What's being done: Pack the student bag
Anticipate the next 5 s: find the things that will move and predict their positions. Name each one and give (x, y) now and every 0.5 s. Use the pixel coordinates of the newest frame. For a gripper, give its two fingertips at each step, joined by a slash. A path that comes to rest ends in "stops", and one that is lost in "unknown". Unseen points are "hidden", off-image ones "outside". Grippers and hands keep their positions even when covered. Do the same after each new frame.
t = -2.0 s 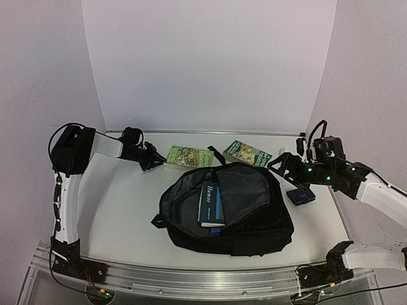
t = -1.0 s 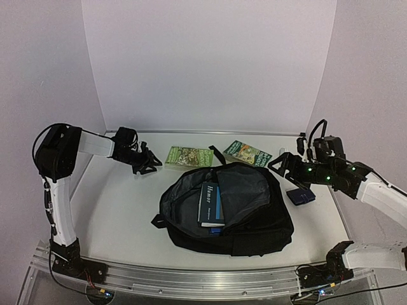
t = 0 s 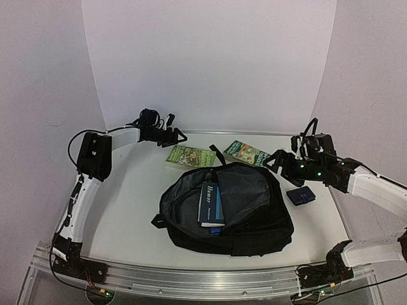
light green Treehouse book: (191, 158) (191, 158) (191, 158) (191, 158) (190, 158) (186, 156) (177, 160) (175, 161) stops
robot's left gripper: (178, 141)/(187, 138) (186, 147)/(196, 146) (182, 156)/(193, 156) (176, 158)/(187, 168) (177, 160)/(181, 167) (181, 162)/(181, 162) (170, 170)/(170, 170) (149, 180)/(154, 183) (154, 167)/(168, 178) (154, 170)/(163, 178) (159, 170)/(160, 171)
robot's right gripper: (260, 167)/(275, 178) (261, 163)/(275, 174) (261, 164)/(275, 175) (264, 164)/(277, 175) (263, 164)/(276, 175) (261, 165)/(275, 175) (261, 165)/(274, 175) (262, 164)/(274, 174) (266, 160)/(277, 170) stops

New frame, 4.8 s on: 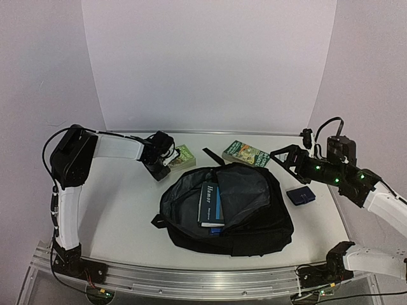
light green Treehouse book: (174, 160) (171, 160) (163, 166) (156, 175) (154, 178) (154, 178) (152, 180) (151, 180) (153, 177) (153, 175) (150, 176)
robot's left gripper: (158, 170)/(161, 173) (160, 169)/(160, 170) (153, 172)/(153, 172) (150, 179)/(153, 180) (131, 167)/(147, 162) (135, 177)/(150, 172) (138, 184)/(149, 179) (135, 180)/(148, 174) (138, 182)/(149, 177) (139, 184)/(147, 179) (137, 187)/(147, 182)
robot's right gripper: (268, 161)/(278, 171) (268, 161)/(278, 171) (263, 157)/(272, 167) (216, 163)/(229, 170) (157, 173)/(174, 178) (147, 177)/(163, 183) (158, 180)/(174, 188) (157, 180)/(171, 187) (154, 177)/(166, 185) (155, 176)/(163, 182) (153, 183)/(156, 185)

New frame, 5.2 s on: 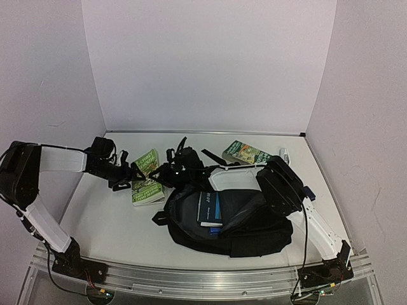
light green Treehouse book: (148, 179) (147, 142) (170, 171) (181, 182) (180, 187) (182, 191) (182, 196) (189, 178) (189, 182) (191, 184) (205, 192)
robot's left gripper: (131, 185)/(145, 178) (110, 153)/(126, 144) (135, 153)/(145, 147) (143, 165)/(152, 159) (159, 177)/(161, 170) (166, 179)/(166, 177) (167, 187)/(169, 185) (175, 175)/(177, 172) (174, 179)/(176, 176) (173, 180)/(175, 177) (194, 191)/(197, 188)
robot's right gripper: (148, 182)/(151, 184) (146, 151)/(149, 152) (175, 173)/(176, 173) (191, 186)/(192, 187) (192, 192)/(192, 193) (194, 191)/(195, 192) (231, 142)/(244, 146) (253, 182)/(269, 188) (255, 192)/(259, 193) (258, 179)/(258, 179) (256, 173)/(256, 173)

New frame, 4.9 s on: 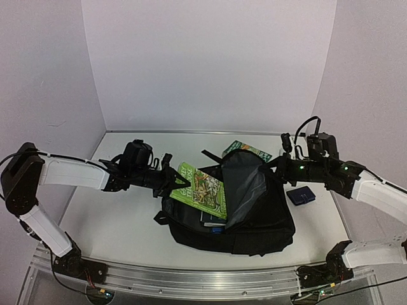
light green Treehouse book: (200, 191) (218, 197) (215, 205) (221, 205) (232, 207) (243, 210) stops
robot's left gripper: (187, 188)/(190, 185) (207, 197)/(211, 193) (189, 208)/(206, 202) (198, 204)/(205, 203) (217, 214)/(221, 214) (215, 215)/(226, 216) (190, 190)/(209, 187) (168, 170)/(186, 162) (157, 163)/(174, 152) (150, 167)/(167, 156) (147, 171)/(164, 159)
robot's right gripper: (257, 174)/(257, 174) (255, 169)/(255, 169) (253, 170)/(253, 170) (253, 170)/(253, 170) (253, 170)/(253, 170) (258, 181)/(258, 181) (262, 199)/(268, 203) (258, 149)/(276, 161) (258, 151)/(272, 160) (253, 159)/(267, 168) (249, 156)/(262, 162)

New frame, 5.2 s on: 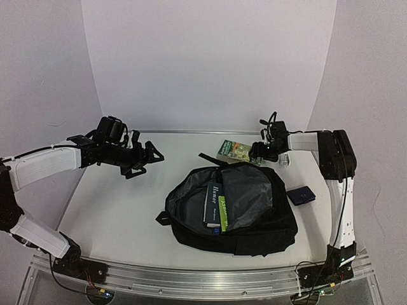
dark green Treehouse book: (240, 155) (211, 159) (196, 164) (193, 165) (188, 159) (180, 142) (181, 125) (187, 123) (193, 124) (198, 124) (199, 123)
robot's left gripper: (146, 170)/(163, 158) (145, 174)/(163, 163) (160, 179)/(172, 168) (170, 176)/(177, 168) (172, 174)/(174, 171) (164, 149)/(166, 146) (159, 127)/(160, 125) (166, 130)/(166, 128) (167, 132)/(167, 130) (165, 137)/(166, 132) (151, 138)/(158, 131)
robot's right gripper: (244, 156)/(257, 159) (215, 161)/(227, 160) (201, 163)/(212, 165) (201, 161)/(208, 167) (201, 161)/(208, 167) (211, 137)/(221, 146) (225, 119)/(230, 130) (219, 128)/(220, 139) (219, 129)/(216, 138) (221, 129)/(220, 131) (226, 128)/(224, 130)

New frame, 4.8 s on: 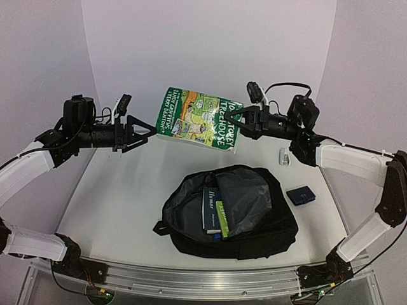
light green Treehouse book: (244, 213) (244, 213) (244, 213) (244, 213) (244, 213) (244, 213) (244, 213) (246, 213) (250, 213) (252, 213) (253, 213)
dark green Treehouse book: (199, 120) (199, 128) (199, 130) (197, 134) (181, 149) (168, 161) (170, 164) (179, 169) (196, 180) (209, 184) (224, 184)
black backpack: (230, 213) (230, 213) (230, 213) (230, 213) (230, 213) (230, 213) (230, 210) (231, 206) (235, 204) (237, 202) (238, 201)
robot's left gripper: (148, 139)/(156, 131) (160, 136)/(164, 129) (176, 135)/(176, 127) (178, 131)/(177, 130) (167, 144)/(168, 142) (150, 161)/(151, 157) (150, 162)/(151, 158) (161, 169)/(162, 165) (183, 183)/(185, 179) (186, 184)/(188, 180) (212, 181)/(214, 178)
robot's right gripper: (226, 126)/(224, 127) (227, 131)/(225, 133) (229, 134)/(227, 136) (229, 136)/(227, 138) (231, 133)/(234, 141) (251, 171)/(265, 180) (256, 189)/(261, 192) (260, 169)/(260, 169) (260, 166)/(260, 166) (261, 161)/(261, 161) (256, 159)/(256, 159)

